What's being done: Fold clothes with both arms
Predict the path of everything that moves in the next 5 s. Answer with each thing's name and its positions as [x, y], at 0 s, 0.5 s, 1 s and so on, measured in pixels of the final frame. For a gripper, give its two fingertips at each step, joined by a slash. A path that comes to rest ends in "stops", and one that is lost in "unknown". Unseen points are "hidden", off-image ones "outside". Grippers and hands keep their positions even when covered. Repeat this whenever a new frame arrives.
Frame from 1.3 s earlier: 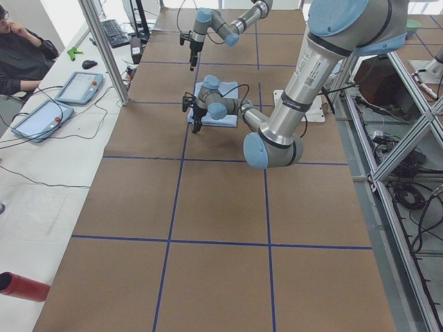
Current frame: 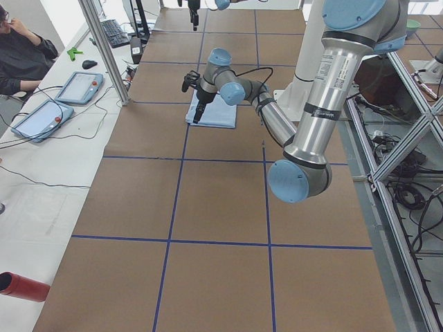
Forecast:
robot's left gripper: [195, 122]/[199, 109] [185, 151]/[195, 137] [194, 211]/[201, 190] [208, 227]/[213, 203] [211, 229]/[216, 204] [215, 235]/[218, 210] [217, 235]/[220, 210] [215, 232]/[218, 207] [216, 233]/[219, 208] [216, 235]/[220, 210] [220, 238]/[223, 213]
robot's right gripper: [195, 33]/[192, 25] [209, 12]/[205, 6] [224, 6]/[222, 0] [231, 5]/outside stops

